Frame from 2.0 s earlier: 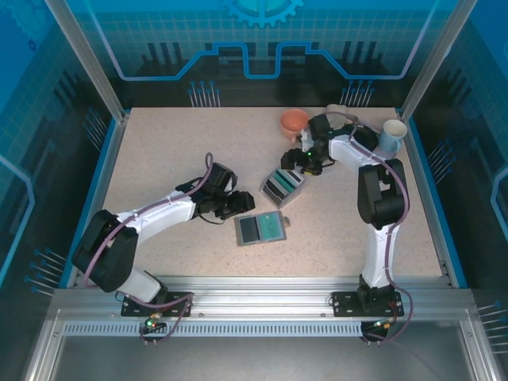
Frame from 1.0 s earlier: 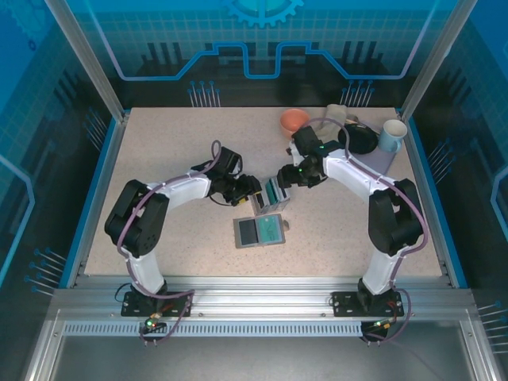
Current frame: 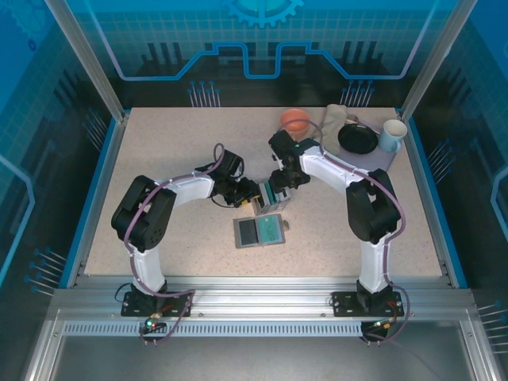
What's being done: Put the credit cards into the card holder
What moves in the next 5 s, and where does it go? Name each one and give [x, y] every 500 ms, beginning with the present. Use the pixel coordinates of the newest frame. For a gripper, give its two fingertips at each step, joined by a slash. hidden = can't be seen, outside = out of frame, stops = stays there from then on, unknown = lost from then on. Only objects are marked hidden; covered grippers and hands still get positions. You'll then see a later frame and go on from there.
robot's left gripper: [249, 201]/[257, 196] [250, 201]/[257, 196] [250, 201]/[257, 196] [250, 201]/[257, 196] [250, 201]/[258, 196] [247, 197]/[257, 190] [229, 224]/[240, 217] [227, 230]/[238, 224] [229, 234]/[238, 229] stops
robot's right gripper: [280, 188]/[296, 182] [284, 186]/[297, 180] [285, 185]/[292, 182] [286, 183]/[289, 182] [286, 179]/[286, 179] [286, 179]/[286, 179] [282, 223]/[282, 223] [285, 225]/[285, 225] [287, 224]/[287, 224] [285, 225]/[285, 225] [281, 224]/[281, 224]

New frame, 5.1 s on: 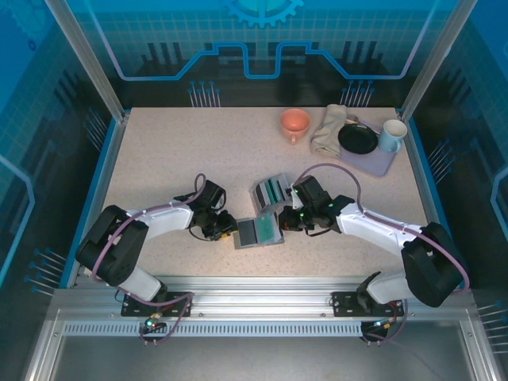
robot's right gripper: [280, 223]/[280, 223] [287, 221]/[287, 221] [283, 223]/[283, 223] [278, 221]/[278, 221] [270, 222]/[270, 222] [274, 215]/[274, 215] [265, 226]/[265, 226] [260, 227]/[260, 227] [261, 226]/[261, 226] [264, 227]/[264, 227] [267, 226]/[267, 226]

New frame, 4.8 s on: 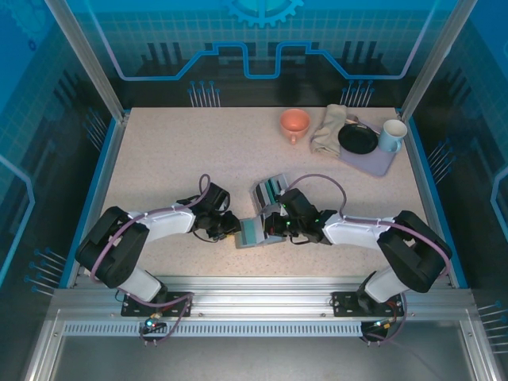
robot's left gripper: [234, 233]/[238, 231] [234, 233]/[240, 231] [234, 233]/[241, 230] [234, 233]/[241, 230] [234, 233]/[240, 230] [232, 234]/[239, 231] [226, 228]/[237, 223] [237, 214]/[247, 207] [228, 215]/[238, 208] stops
robot's right gripper: [266, 226]/[266, 226] [267, 229]/[267, 229] [264, 230]/[264, 230] [253, 231]/[257, 232] [256, 235]/[256, 235] [254, 230]/[260, 230] [276, 197]/[290, 192] [269, 188]/[279, 184] [256, 195]/[264, 189] [260, 195]/[269, 189] [262, 193]/[269, 187]

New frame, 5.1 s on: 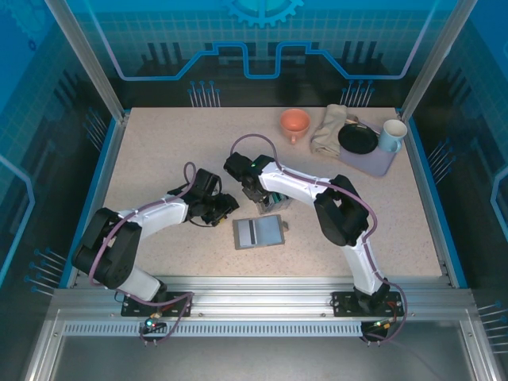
clear box of credit cards: [274, 194] [275, 194] [275, 194] [275, 194] [277, 194] [277, 194] [277, 194] [280, 192] [284, 190] stops
black credit card: hidden hidden [255, 189] [258, 196] [261, 198] [257, 193] [259, 195] [264, 197] [266, 194] [268, 183] [268, 187]
robot's left gripper: [226, 217]/[235, 209] [225, 218]/[235, 210] [225, 218]/[235, 210] [226, 217]/[236, 209] [226, 217]/[236, 209] [225, 217]/[236, 209] [225, 217]/[236, 209] [225, 218]/[236, 209] [225, 218]/[236, 209] [229, 214]/[240, 205] [251, 192]/[258, 182]
robot's right gripper: [263, 193]/[269, 188] [266, 189]/[268, 187] [264, 189]/[268, 187] [261, 195]/[270, 189] [268, 190]/[271, 187] [269, 188]/[270, 187] [266, 195]/[274, 188] [273, 191]/[277, 187] [277, 188]/[277, 187] stops

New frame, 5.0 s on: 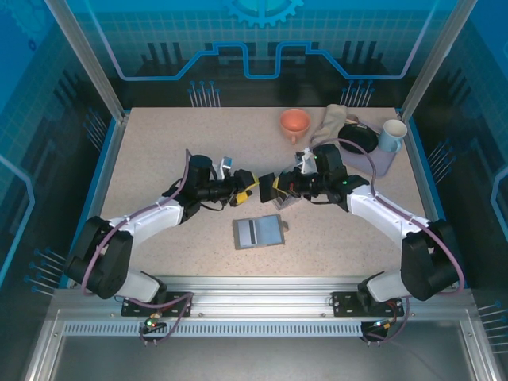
black credit card: [268, 187] [262, 180] [263, 180] [263, 179] [263, 179] [263, 179] [261, 179] [252, 187] [240, 198] [235, 202] [234, 203]
second black credit card: [268, 187] [264, 180] [267, 181] [266, 180] [266, 180] [267, 180] [268, 180] [275, 175] [283, 169] [279, 183] [277, 190]
robot's left gripper: [251, 192]/[258, 182] [257, 184]/[259, 180] [259, 180]/[259, 180] [259, 179]/[259, 179] [259, 180]/[259, 179] [259, 179]/[259, 178] [258, 179]/[259, 177] [253, 180]/[254, 180] [237, 197]/[237, 197] [231, 203]/[231, 203] [231, 203]/[231, 203]
robot's right gripper: [275, 185]/[275, 185] [269, 179]/[269, 179] [270, 180]/[273, 183] [265, 179]/[268, 182] [266, 180]/[268, 182] [267, 180]/[269, 182] [268, 179]/[270, 181] [276, 178]/[277, 179] [285, 168]/[285, 168] [279, 185]/[279, 185] [278, 188]/[280, 187]

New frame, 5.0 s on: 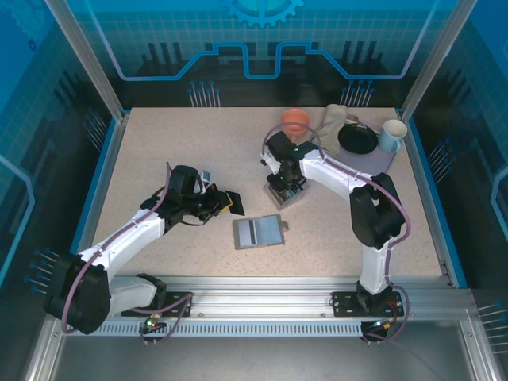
black credit card: [234, 203] [246, 217] [248, 229] [249, 228] [248, 228] [244, 230] [244, 230] [251, 230] [257, 230] [263, 230] [266, 228]
robot's left gripper: [231, 203]/[231, 203] [242, 216]/[242, 216] [246, 229]/[246, 229] [250, 227]/[250, 227] [242, 228]/[242, 228] [236, 231]/[237, 231] [235, 231]/[236, 231] [243, 225]/[243, 225] [253, 227]/[253, 227] [258, 230]/[258, 230] [263, 228]/[263, 227]
robot's right gripper: [278, 188]/[280, 187] [280, 191]/[292, 186] [274, 225]/[290, 221] [274, 231]/[290, 228] [262, 225]/[284, 219] [266, 230]/[284, 224] [277, 228]/[295, 224] [279, 223]/[297, 222] [286, 227]/[294, 227] stops

